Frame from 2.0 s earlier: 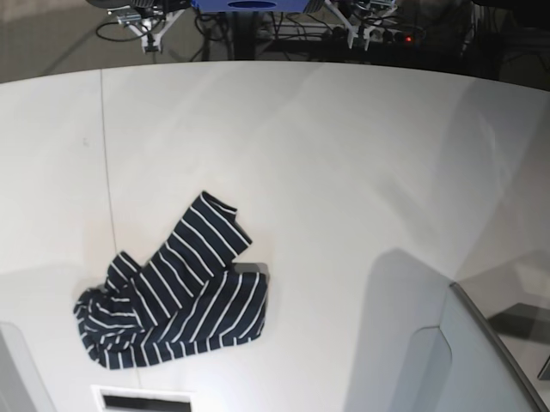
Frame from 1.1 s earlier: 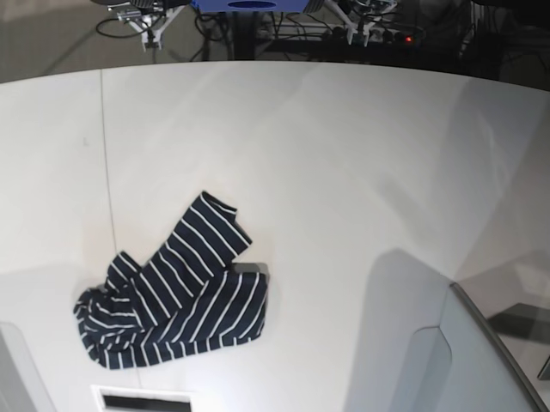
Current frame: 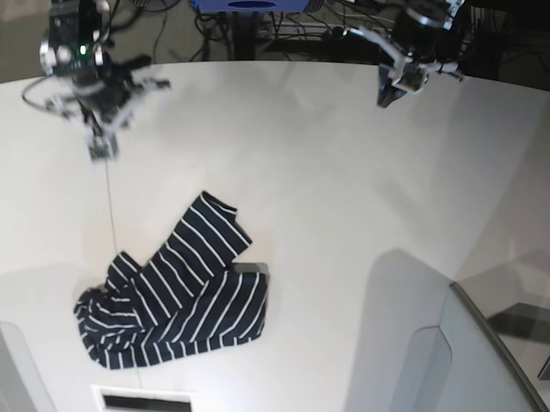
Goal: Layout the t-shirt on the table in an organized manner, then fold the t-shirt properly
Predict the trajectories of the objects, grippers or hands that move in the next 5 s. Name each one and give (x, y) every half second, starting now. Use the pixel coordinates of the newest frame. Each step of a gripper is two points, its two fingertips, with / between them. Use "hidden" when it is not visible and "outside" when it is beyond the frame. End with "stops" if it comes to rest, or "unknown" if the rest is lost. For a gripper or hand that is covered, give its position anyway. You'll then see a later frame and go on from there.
navy striped t-shirt: (179, 299) (179, 299) (179, 299) (179, 292) (175, 282) (171, 272) (168, 264) (168, 264) (168, 264) (156, 256) (131, 235)
robot's left gripper: (386, 104)/(386, 104) (383, 109)/(383, 109) (399, 120)/(394, 119) (399, 117)/(394, 116) (399, 112)/(395, 111) (398, 116)/(394, 116) (400, 114)/(396, 114) (401, 109)/(397, 108) (400, 109)/(396, 109) (400, 110)/(396, 109) (400, 104)/(396, 103)
robot's right gripper: (136, 128)/(135, 128) (195, 195)/(163, 191) (207, 219)/(178, 211) (194, 205)/(193, 204) (157, 182)/(156, 182) (151, 165)/(122, 162) (232, 175)/(205, 186) (217, 184)/(216, 184) (135, 206)/(133, 206) (51, 175)/(50, 174) (57, 126)/(57, 125)

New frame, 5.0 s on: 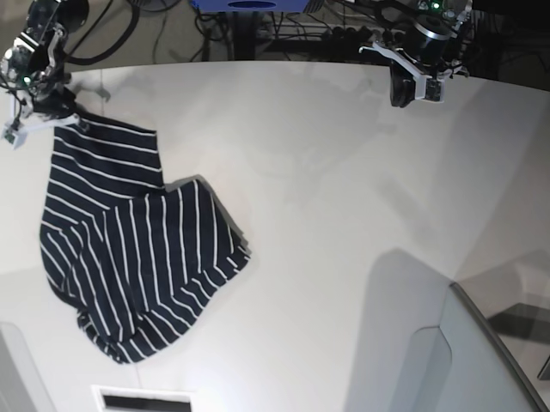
navy striped t-shirt: (131, 235) (131, 235) (131, 235) (131, 235) (131, 235) (106, 225) (101, 223) (101, 223) (101, 223) (101, 225) (94, 230)
robot's left gripper: (400, 104)/(396, 103) (400, 106)/(396, 105) (397, 106)/(393, 105) (368, 119)/(364, 118) (354, 120)/(350, 119) (303, 119)/(299, 117) (311, 118)/(307, 117) (360, 124)/(356, 123) (364, 120)/(360, 119) (365, 120)/(361, 119) (353, 154)/(348, 153)
robot's right gripper: (57, 126)/(57, 125) (50, 173)/(29, 158) (53, 210)/(31, 192) (82, 212)/(59, 198) (63, 211)/(62, 211) (19, 191)/(19, 190) (31, 200)/(9, 184) (128, 255)/(97, 253) (196, 223)/(163, 227) (184, 219)/(181, 219) (160, 247)/(157, 247)

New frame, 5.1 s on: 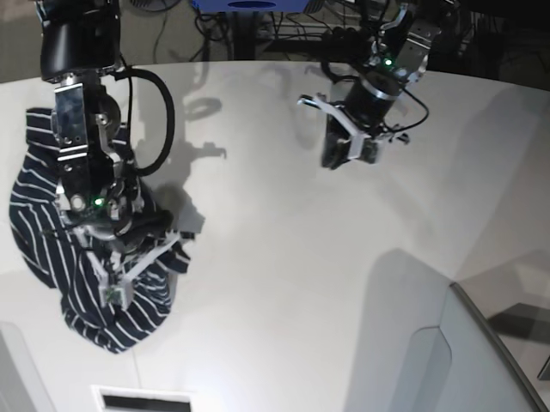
navy striped t-shirt: (93, 232) (89, 241) (81, 239) (77, 235) (77, 235) (77, 235) (77, 235) (74, 237) (79, 237) (121, 239) (144, 241)
robot's left gripper: (333, 164)/(328, 163) (328, 138)/(324, 137) (331, 127)/(327, 125) (333, 126)/(329, 124) stops
robot's right gripper: (155, 261)/(152, 261) (99, 311)/(97, 310) (61, 301)/(32, 288) (168, 255)/(138, 264) (166, 261)/(138, 273) (153, 267)/(153, 267) (179, 267)/(142, 283) (147, 269)/(133, 277) (148, 278)/(147, 278) (177, 332)/(176, 332) (149, 322)/(126, 325)

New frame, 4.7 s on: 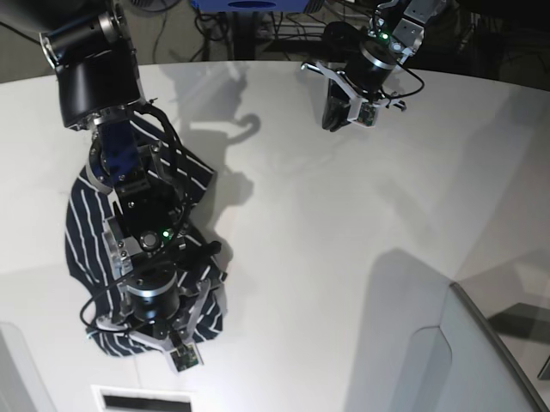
navy striped t-shirt: (141, 240) (145, 242) (163, 241) (185, 240) (220, 235) (264, 225) (282, 221) (282, 221) (282, 221) (282, 221) (280, 232)
robot's left gripper: (335, 122)/(331, 121) (319, 141)/(315, 139) (279, 243)/(274, 241) (260, 214)/(256, 212) (259, 197)/(256, 195) (370, 242)/(366, 240) (357, 187)/(352, 186) (346, 143)/(317, 146) (337, 147)/(308, 151) (320, 156)/(312, 158) (323, 175)/(322, 175)
robot's right gripper: (177, 352)/(176, 352) (111, 298)/(89, 296) (179, 248)/(167, 252) (158, 279)/(146, 284) (144, 223)/(133, 228) (143, 250)/(131, 255) (171, 195)/(128, 202) (170, 183)/(136, 182) (174, 196)/(143, 191) (165, 195)/(157, 194) (155, 208)/(153, 208)

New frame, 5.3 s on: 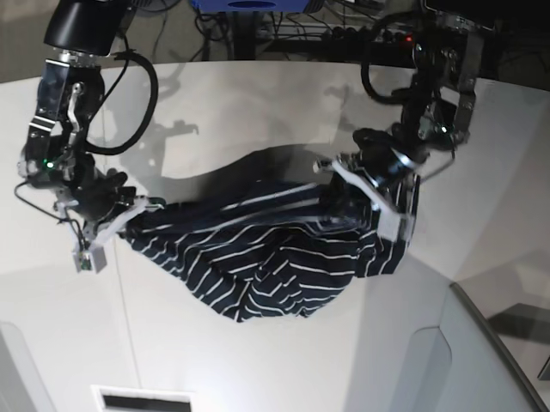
navy striped t-shirt: (279, 240) (254, 286) (246, 333) (283, 329) (315, 300) (323, 276) (329, 264) (334, 251) (346, 246) (359, 243) (361, 239)
robot's left gripper: (329, 210)/(327, 210) (371, 316)/(369, 316) outside outside (383, 356)/(381, 357) (366, 176)/(364, 176) (369, 149)/(367, 149) (414, 138)/(413, 138) (470, 158)/(469, 159) (499, 170)/(499, 171) (503, 162)/(502, 162)
robot's right gripper: (142, 239)/(140, 239) (102, 336)/(99, 336) outside outside (112, 363)/(111, 363) (182, 305)/(181, 305) (236, 292)/(235, 292) (288, 245)/(288, 245) (319, 263)/(318, 264) (351, 244)/(319, 254) (355, 237)/(323, 243)

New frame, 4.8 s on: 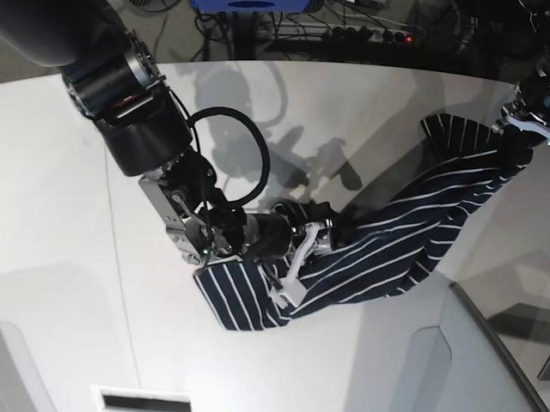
navy striped t-shirt: (363, 239) (359, 239) (350, 239) (353, 236) (353, 232) (340, 222) (306, 214) (279, 209) (275, 214) (277, 209) (277, 210)
robot's left gripper: (507, 161)/(506, 161) (484, 161)/(483, 161) (430, 122)/(429, 122) (438, 110)/(437, 110) (440, 121)/(439, 121) (444, 120)/(442, 120) (423, 151)/(422, 150) (418, 213)/(417, 213) (408, 245)/(407, 245) (411, 217)/(410, 217) (412, 220)/(411, 220)
robot's right gripper: (355, 237)/(323, 244) (351, 239)/(319, 243) (347, 244)/(315, 247) (303, 224)/(294, 224) (280, 218)/(279, 219) (255, 197)/(254, 198) (234, 185)/(227, 185) (284, 174)/(270, 177) (269, 167)/(239, 162) (275, 185)/(245, 170) (283, 183)/(260, 169)

